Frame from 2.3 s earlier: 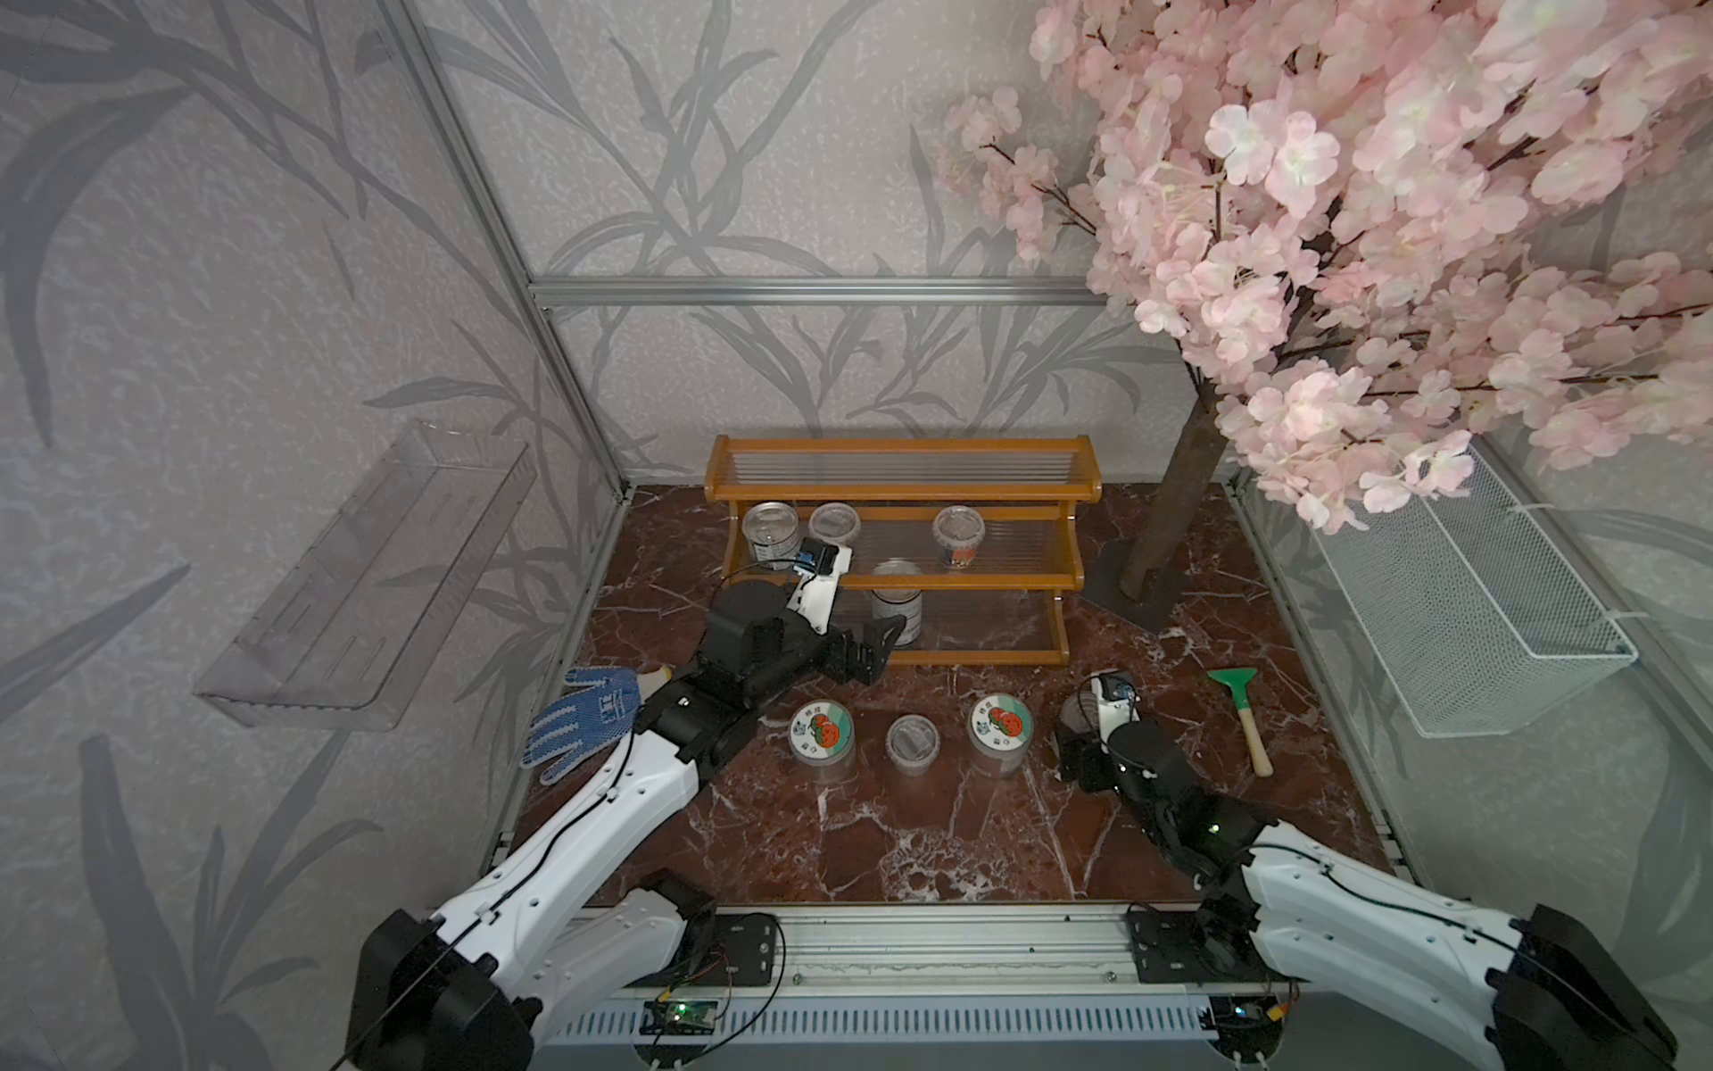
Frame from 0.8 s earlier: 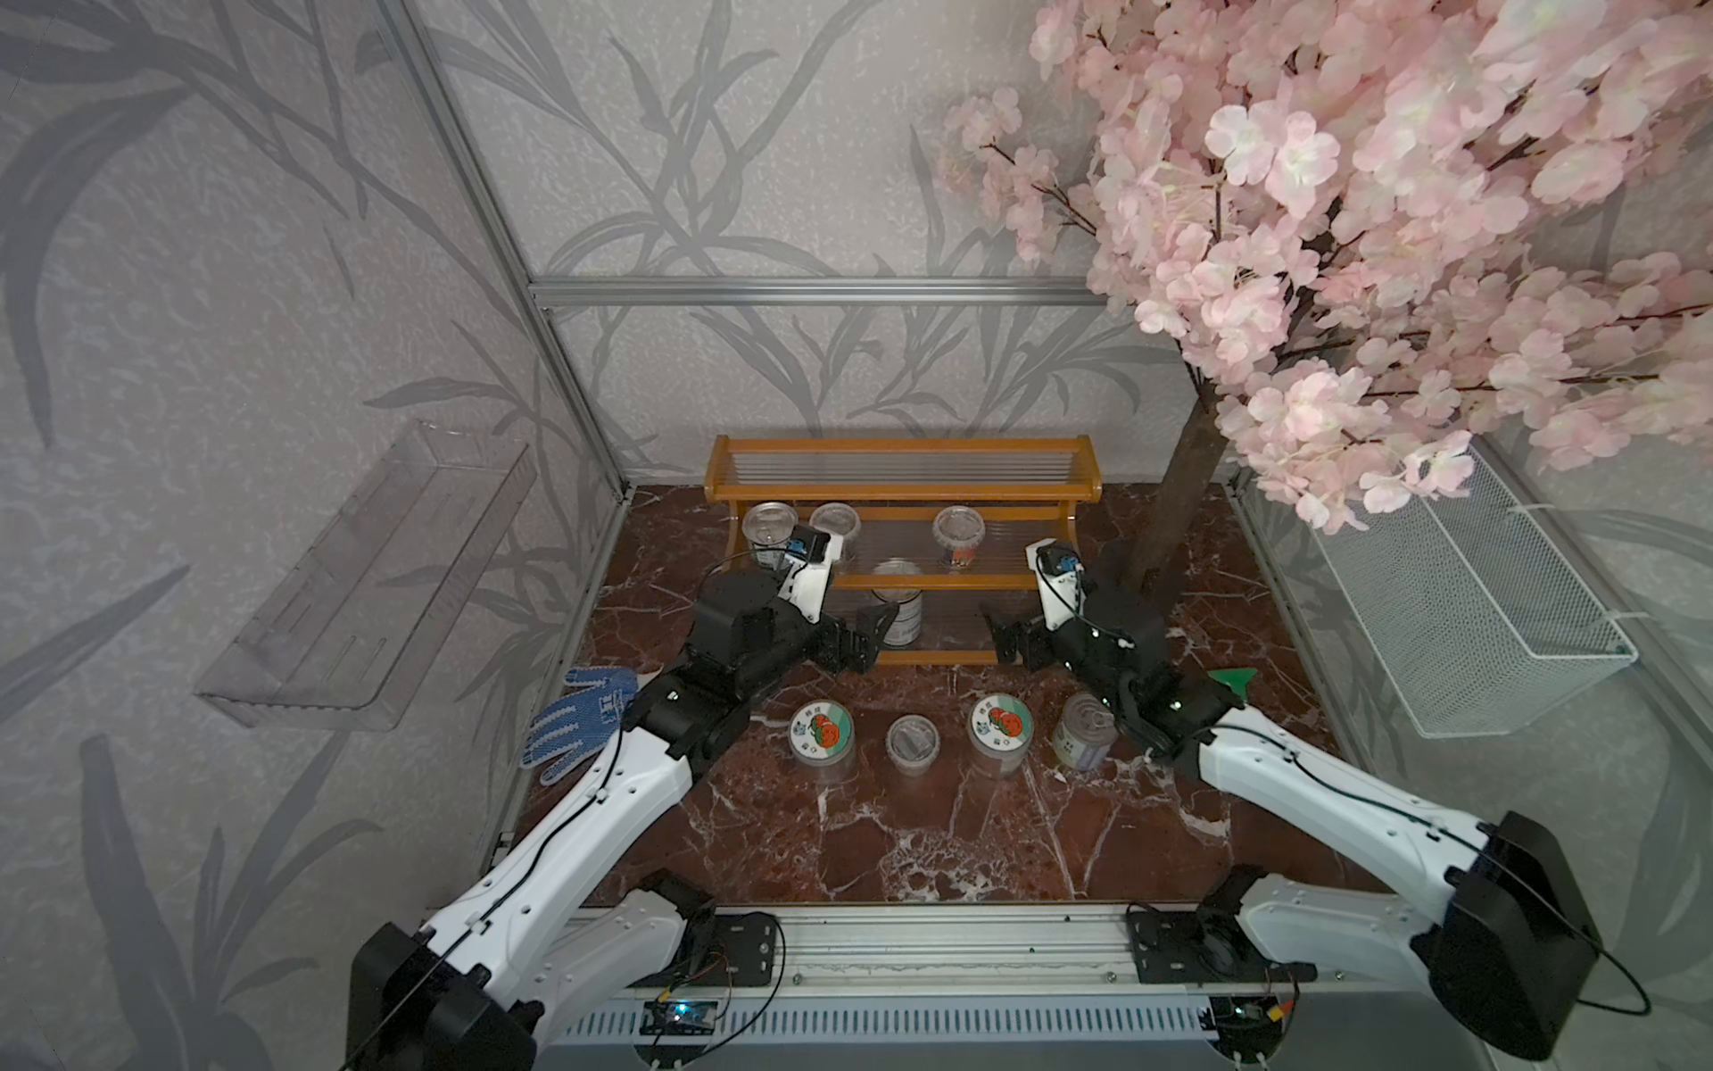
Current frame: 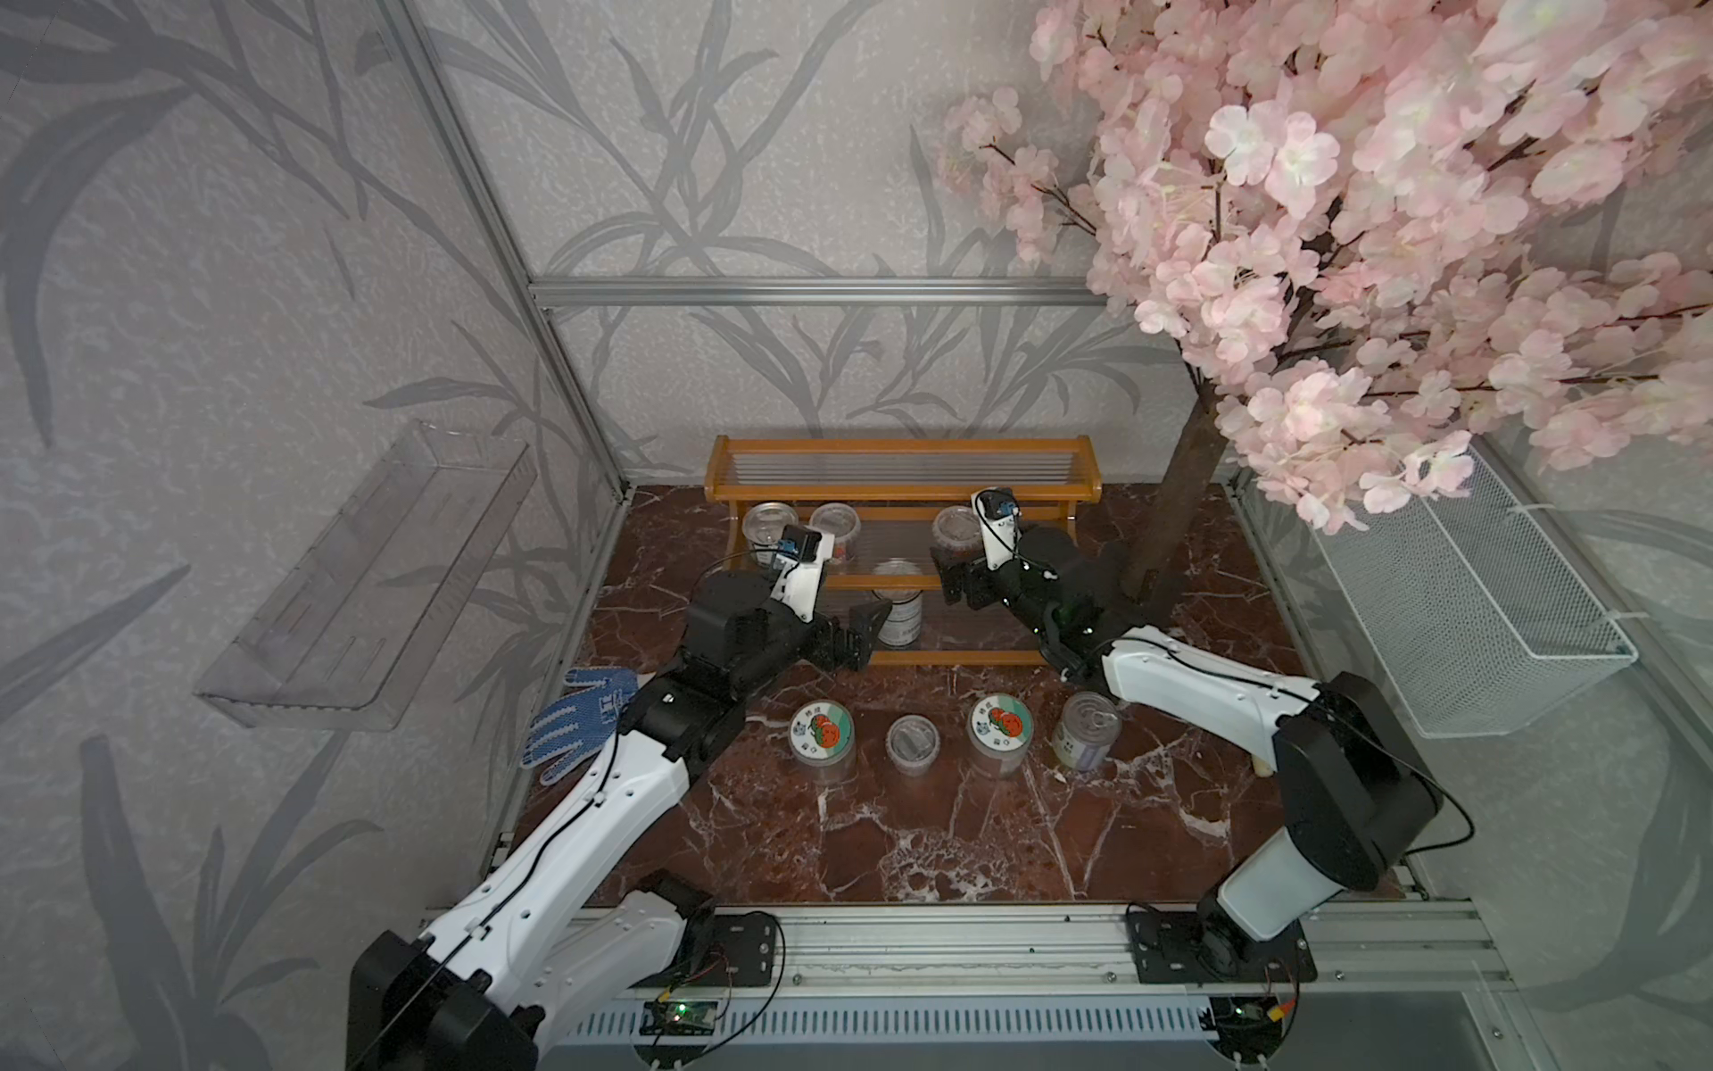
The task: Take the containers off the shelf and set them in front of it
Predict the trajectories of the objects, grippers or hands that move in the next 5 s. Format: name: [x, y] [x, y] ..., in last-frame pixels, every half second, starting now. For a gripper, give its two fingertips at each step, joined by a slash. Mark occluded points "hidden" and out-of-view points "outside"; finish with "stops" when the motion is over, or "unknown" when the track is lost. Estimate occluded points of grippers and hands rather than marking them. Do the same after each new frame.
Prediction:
clear plastic cup with orange contents: [958, 535] [959, 532] [960, 528] [961, 536] [964, 593] [954, 661] [856, 798] [818, 833] stops
robot's left gripper: [826, 576]/[889, 604] [825, 577]/[887, 605] [826, 577]/[888, 605] [830, 580]/[892, 608] [829, 578]/[889, 606] [829, 569]/[890, 596] [806, 577]/[869, 600] [803, 585]/[865, 607] [800, 591]/[863, 612] [799, 594]/[861, 615] [760, 598]/[830, 614]
robot's right gripper: [933, 549]/[993, 525] [926, 535]/[984, 514] [930, 533]/[976, 515] [936, 529]/[981, 507] [954, 590]/[994, 557] [926, 684]/[953, 634] [843, 834]/[850, 770] [810, 871]/[811, 806] [801, 873]/[803, 804] [798, 876]/[802, 794] [841, 815]/[859, 730]

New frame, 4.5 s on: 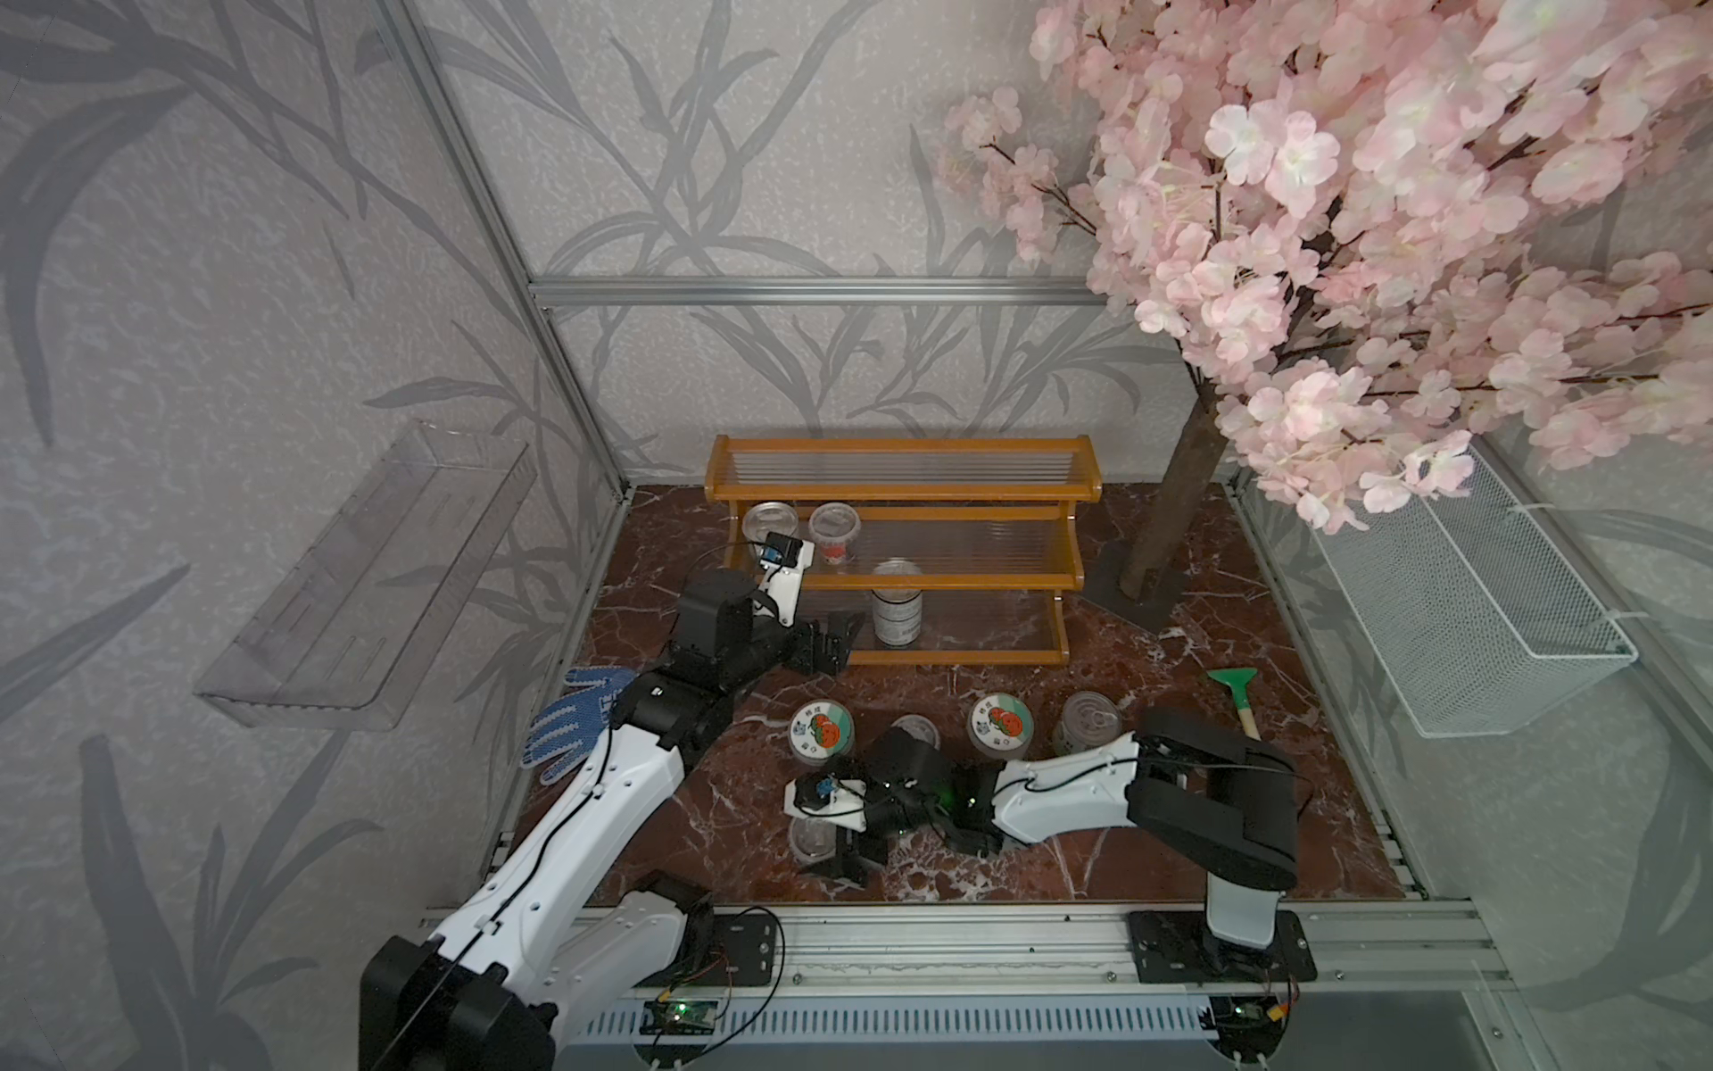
clear plastic cup with red contents: [835, 533] [835, 533] [835, 533] [835, 533] [835, 533] [835, 533] [835, 533] [835, 533] [828, 528] [833, 562] [885, 674]
robot's left gripper: [799, 594]/[861, 615] [760, 598]/[830, 614] [780, 576]/[847, 589] [791, 554]/[857, 564] [796, 532]/[861, 536] [803, 524]/[867, 529] [813, 519]/[864, 522] [815, 519]/[861, 522] [808, 511]/[855, 515] [810, 546]/[860, 553] [868, 657]/[918, 674]
robot's right gripper: [798, 876]/[802, 794] [841, 815]/[859, 730] [943, 710]/[987, 647] [992, 651]/[1054, 610] [1001, 641]/[1064, 604] [1006, 636]/[1071, 600] [1007, 635]/[1072, 600] [1004, 637]/[1068, 601] [1000, 638]/[1064, 602] [1005, 635]/[1068, 599] [1022, 621]/[1087, 588]

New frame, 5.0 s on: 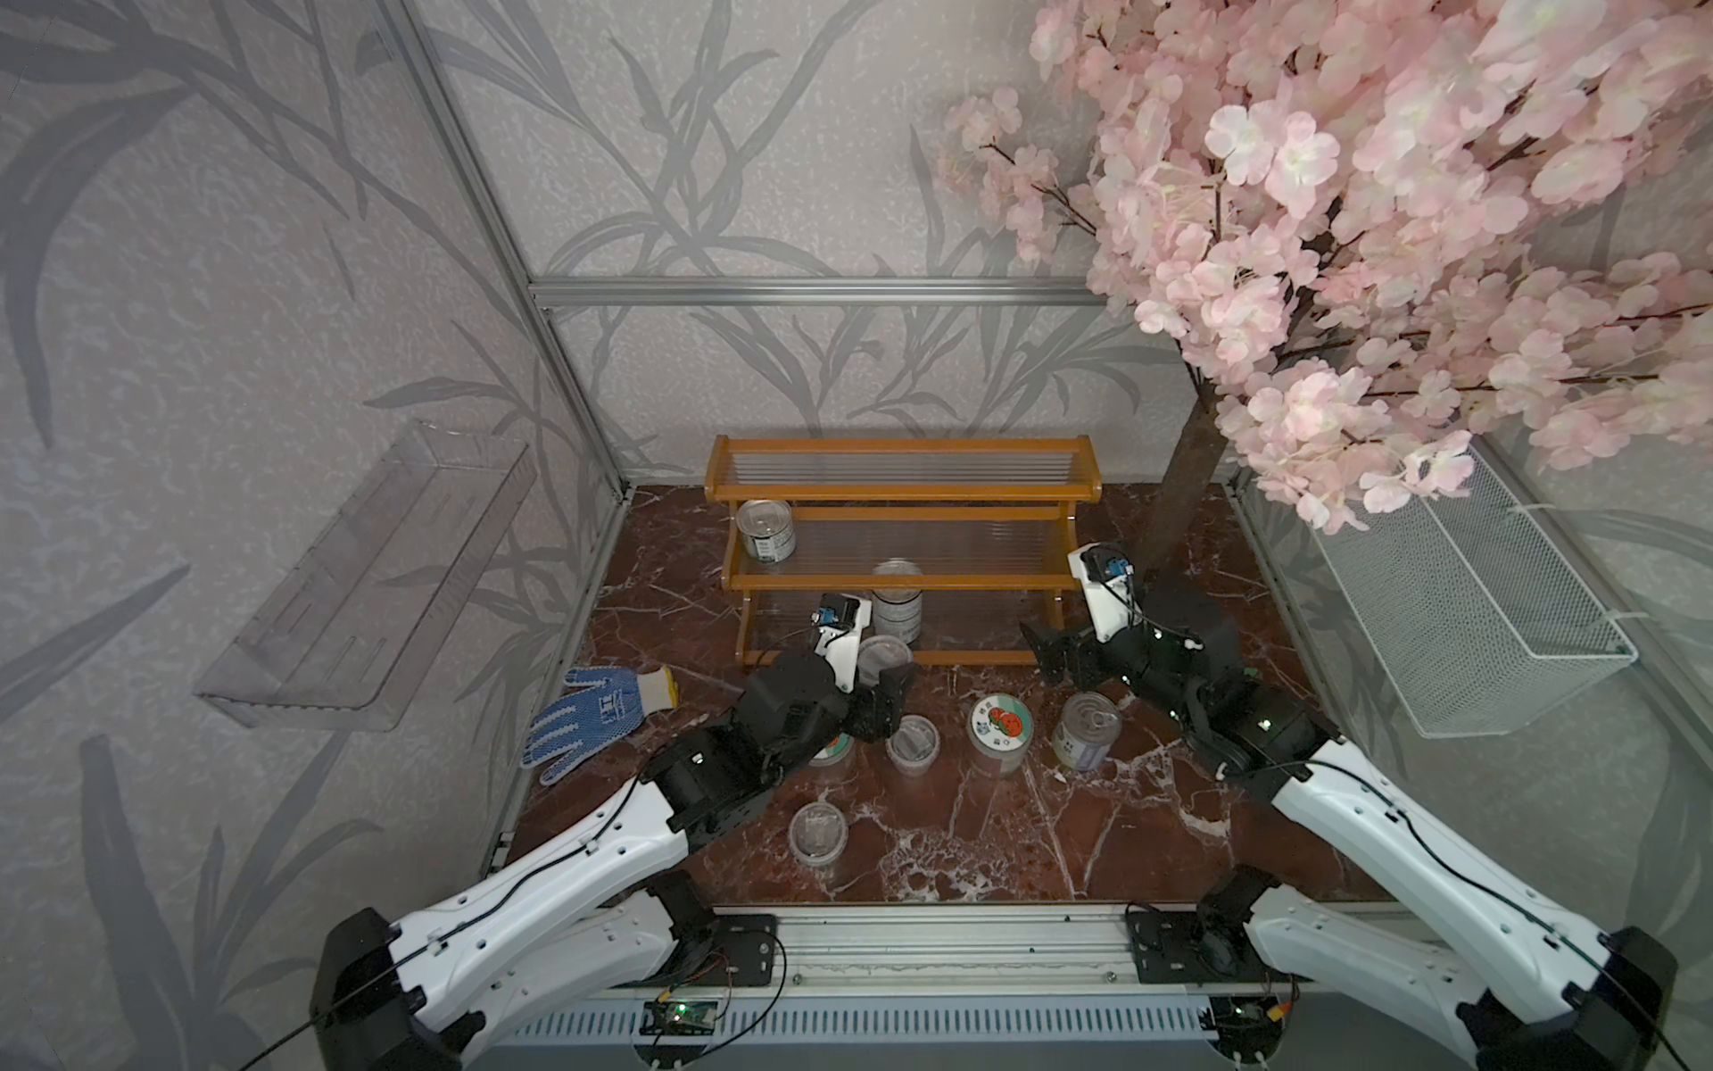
clear plastic cup with red contents: [883, 667] [913, 785] [911, 818] [915, 830] [915, 833] [912, 836] [907, 843] [908, 843] [913, 840] [914, 837] hidden
robot's left gripper: [864, 649]/[914, 666] [896, 764]/[944, 794] [891, 795]/[937, 827] [898, 806]/[944, 840] [899, 805]/[949, 843] [897, 789]/[951, 832] [864, 823]/[917, 870] [871, 837]/[919, 886] [883, 830]/[923, 874] [885, 817]/[929, 860] [880, 803]/[933, 856]

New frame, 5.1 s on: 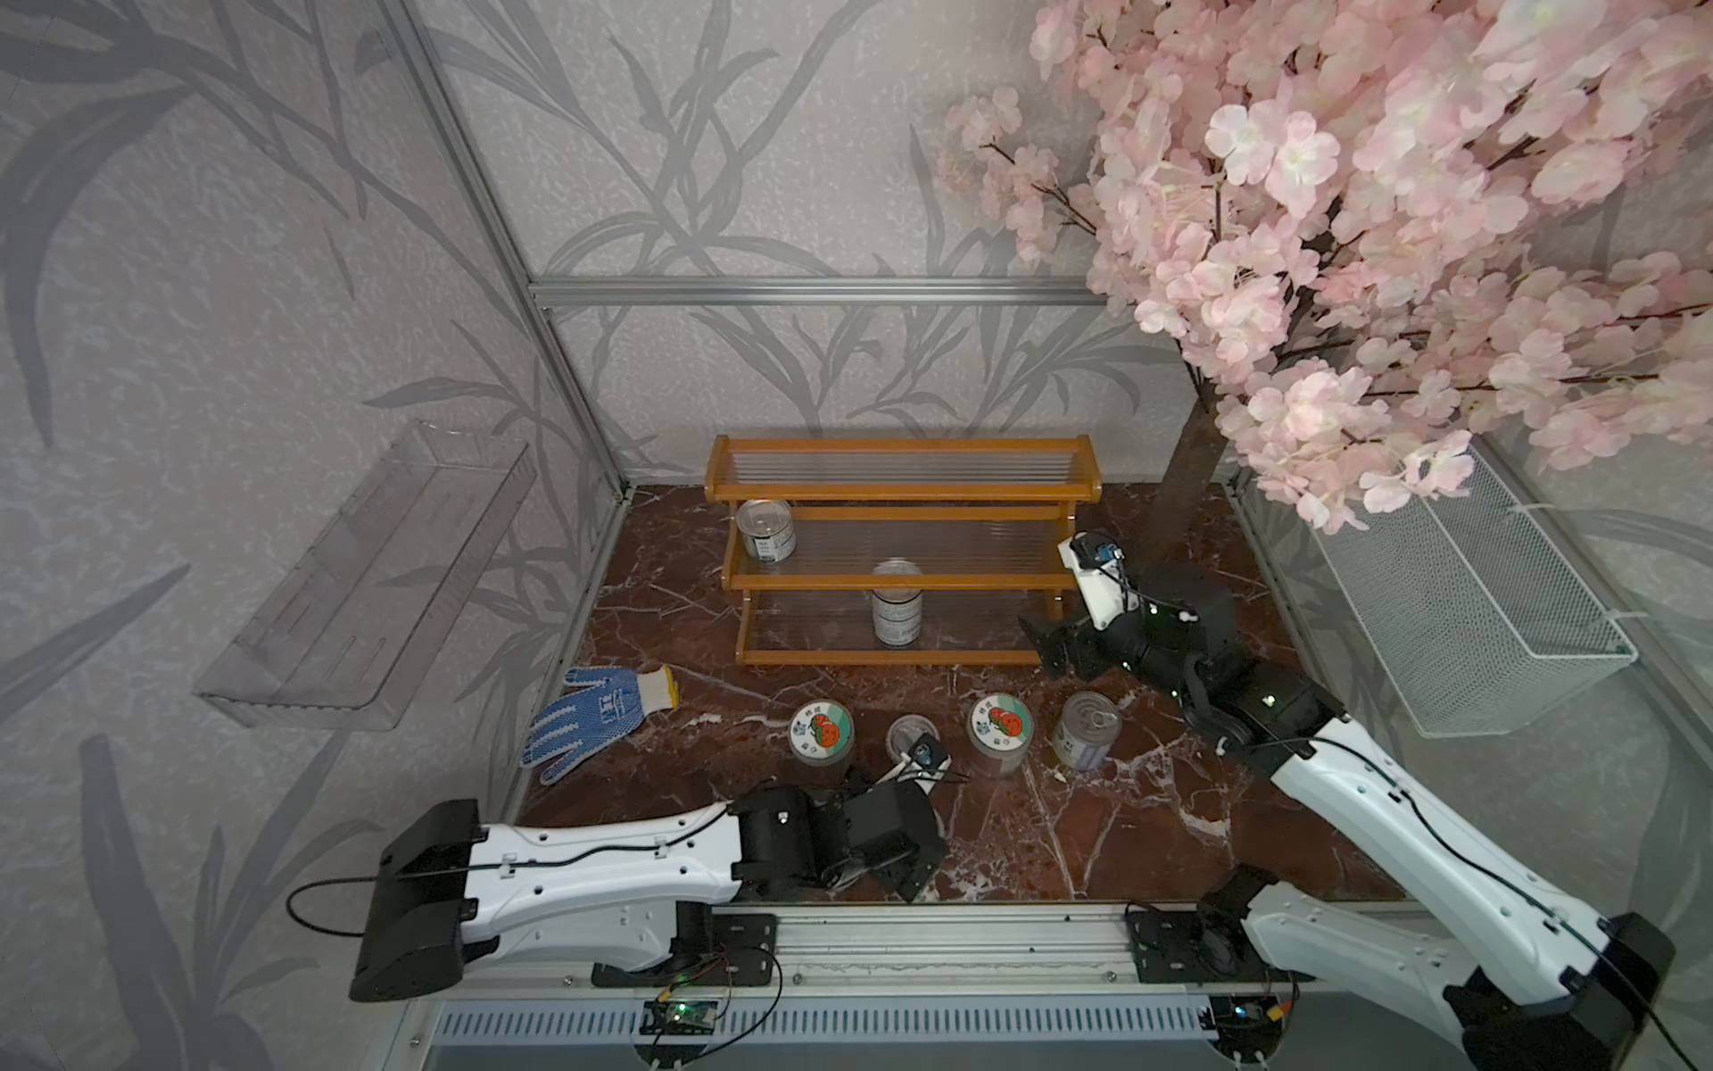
short silver tin can: [766, 530] [766, 530] [766, 530] [766, 530] [766, 530] [766, 530] [766, 531] [783, 550] [871, 640] [990, 770] [1018, 820]
robot's left gripper: [884, 790]/[939, 845] [817, 659]/[890, 674] [700, 592]/[776, 577] [708, 558]/[779, 551] [724, 523]/[791, 521] [740, 511]/[794, 511] [745, 515]/[796, 516] [757, 536]/[809, 539] [852, 597]/[905, 620] [986, 749]/[1021, 806] [1016, 789]/[1041, 850]
robot's right gripper: [1021, 619]/[1084, 581] [1024, 620]/[1088, 582] [1035, 612]/[1100, 577] [1042, 603]/[1108, 571] [1048, 600]/[1115, 570] [1048, 600]/[1114, 570] [1049, 604]/[1114, 574] [1050, 605]/[1116, 576] [1050, 605]/[1115, 576] [1068, 597]/[1136, 570] [1071, 611]/[1138, 584]

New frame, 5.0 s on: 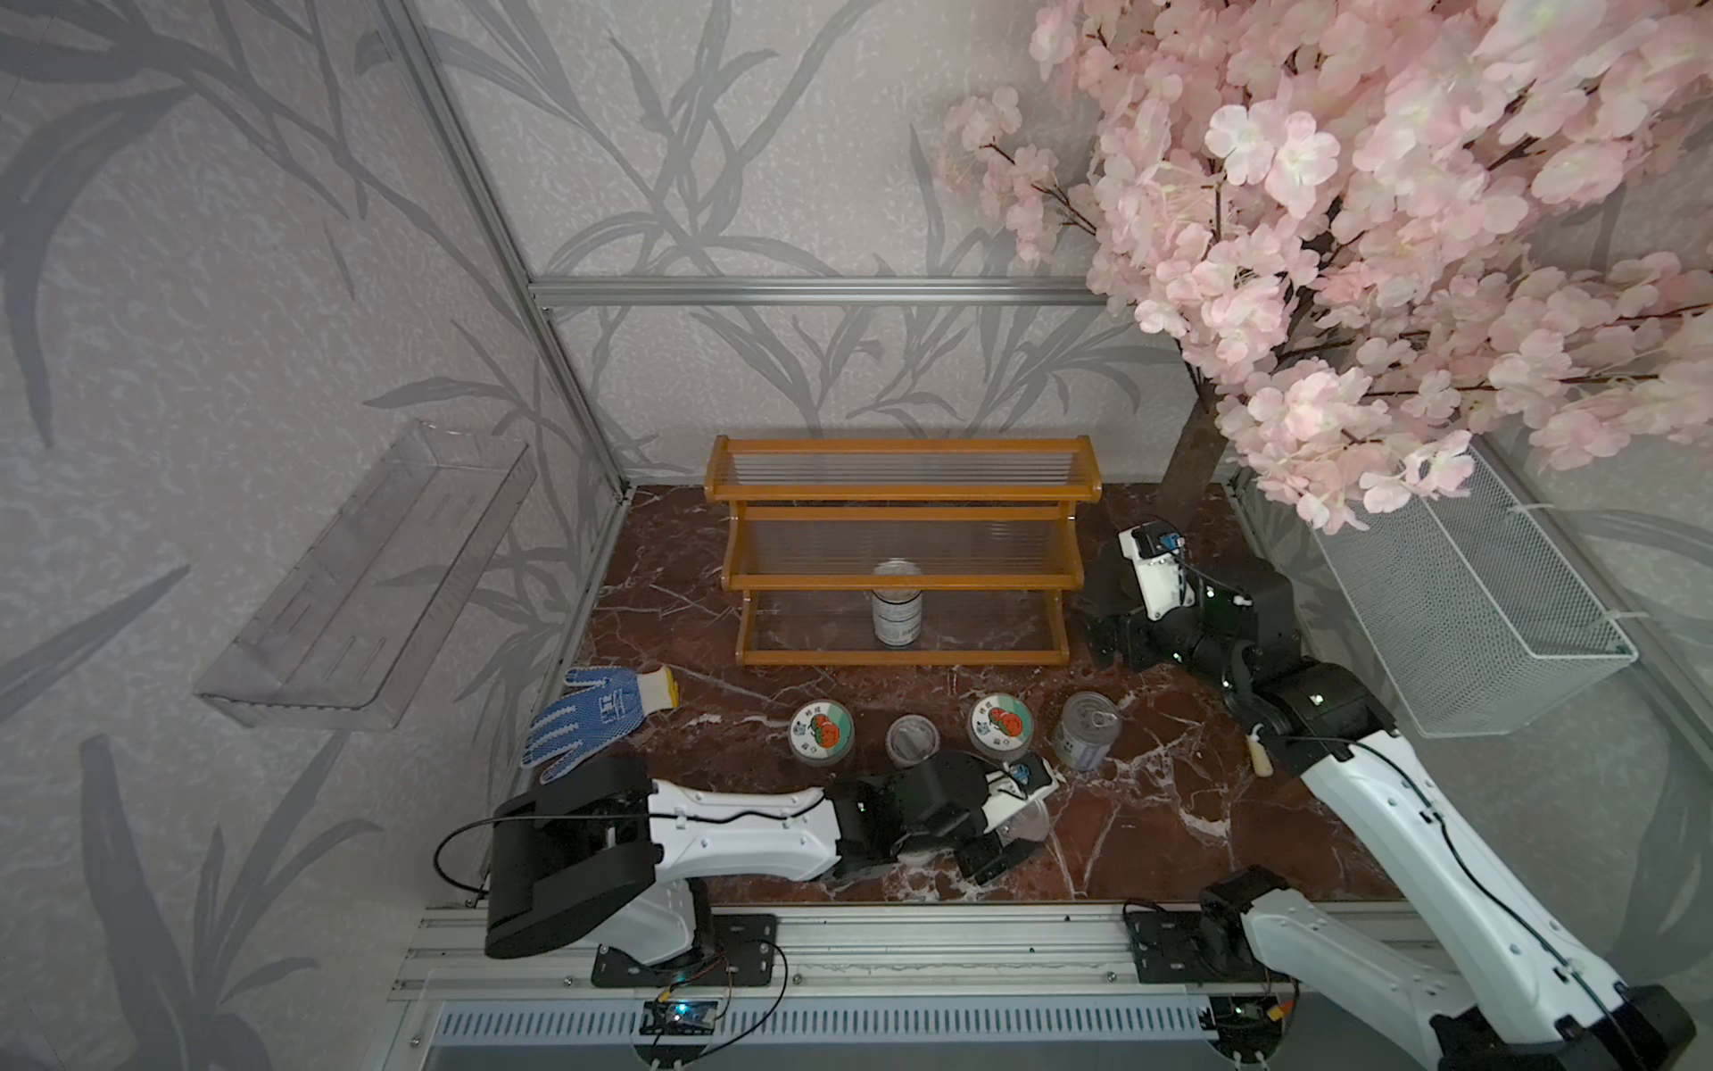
robot's left gripper: [1014, 787]/[1040, 848] [1023, 798]/[1047, 859] [1022, 799]/[1046, 860] [1016, 798]/[1041, 863] [1004, 798]/[1030, 867] [1001, 750]/[1038, 831] [873, 634]/[941, 659] [845, 628]/[912, 631] [861, 604]/[926, 606] [879, 591]/[926, 593] [883, 591]/[931, 596]
robot's right gripper: [1071, 610]/[1137, 582] [1077, 630]/[1143, 603] [1076, 633]/[1142, 606] [1074, 633]/[1139, 606] [1072, 635]/[1137, 608] [1072, 633]/[1137, 606] [1064, 631]/[1126, 604] [1061, 628]/[1122, 602] [1051, 638]/[1108, 612] stops

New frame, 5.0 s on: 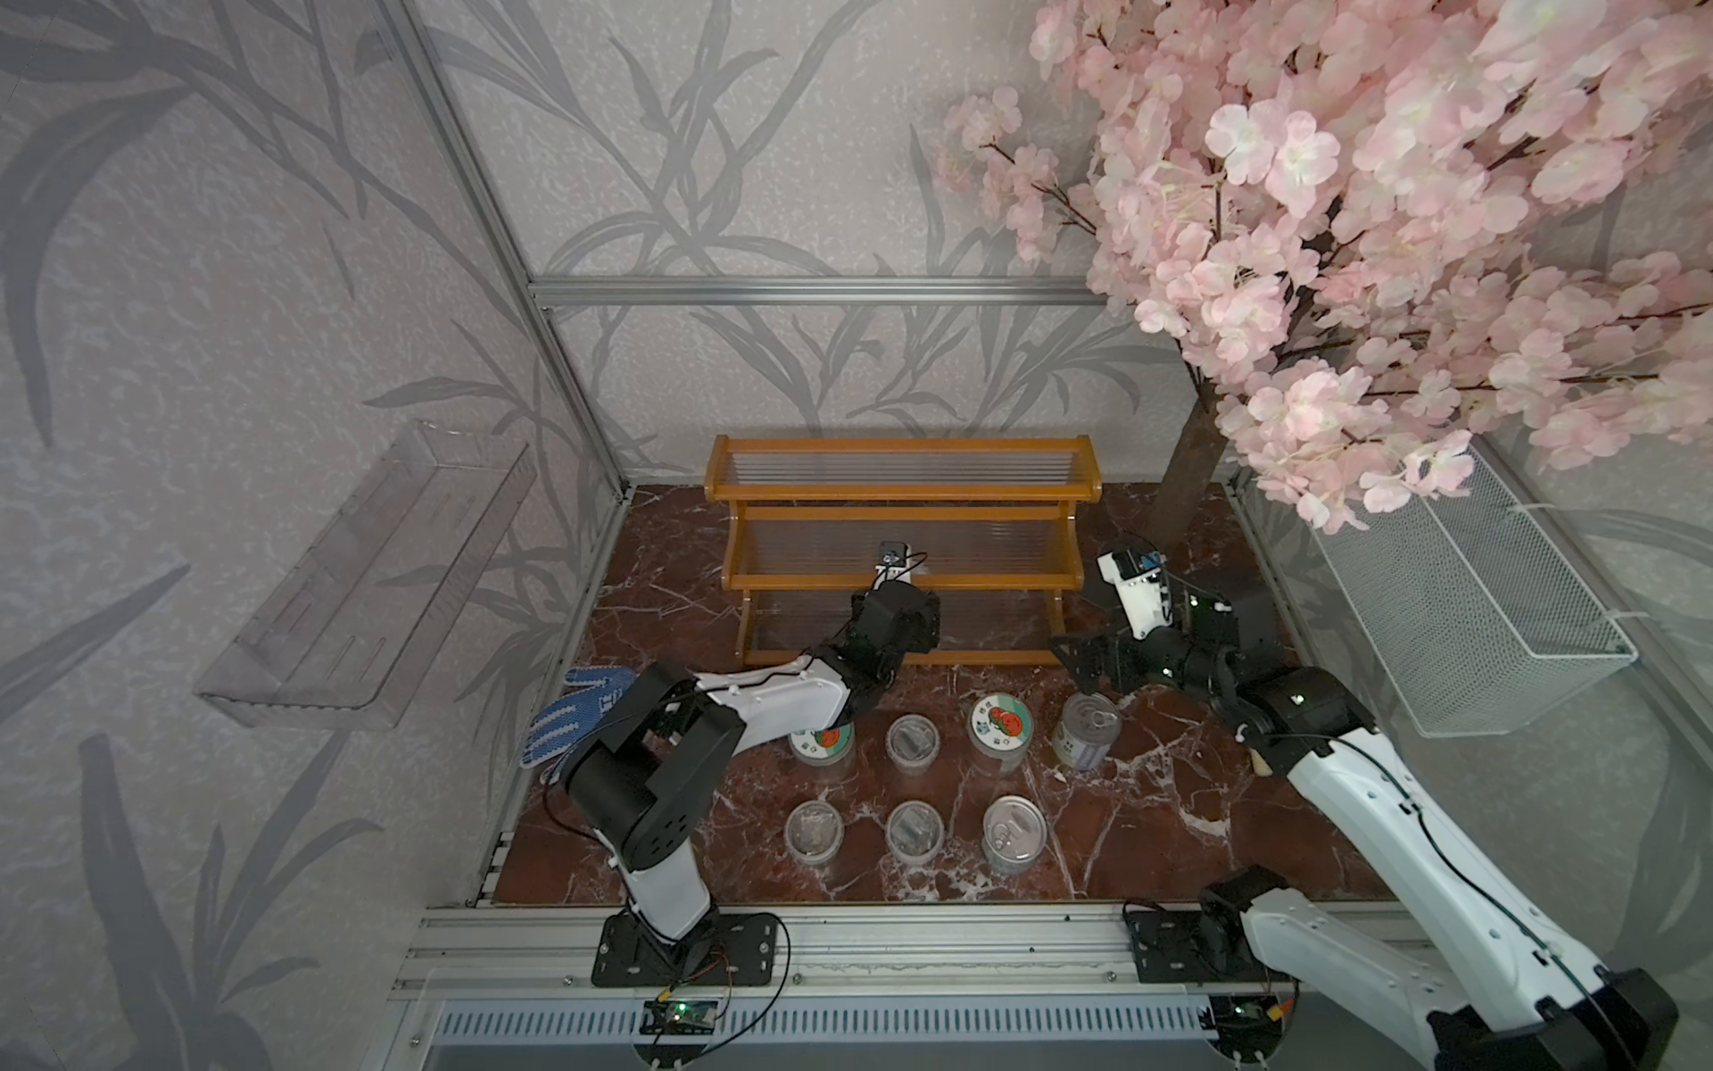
tall silver tin can: [902, 605] [921, 619] [929, 627] [985, 693] [1044, 754] [1088, 793] [1116, 811] stops
robot's left gripper: [884, 592]/[932, 597] [896, 613]/[943, 627] [904, 612]/[952, 631] [965, 664]/[1005, 710] [1035, 738]/[1061, 803] [1081, 772]/[1101, 840] [1102, 790]/[1122, 855] [1110, 786]/[1134, 855] [1107, 779]/[1137, 858] [1097, 758]/[1132, 848] [877, 649]/[943, 689]
robot's right gripper: [1049, 642]/[1105, 615] [1049, 644]/[1105, 617] [1046, 658]/[1099, 629] [1062, 677]/[1112, 643] [1087, 705]/[1142, 672] [1098, 697]/[1160, 671] [1099, 686]/[1165, 662] [1101, 688]/[1167, 664] [1102, 688]/[1168, 663] [1098, 685]/[1164, 662] [1134, 677]/[1207, 678]

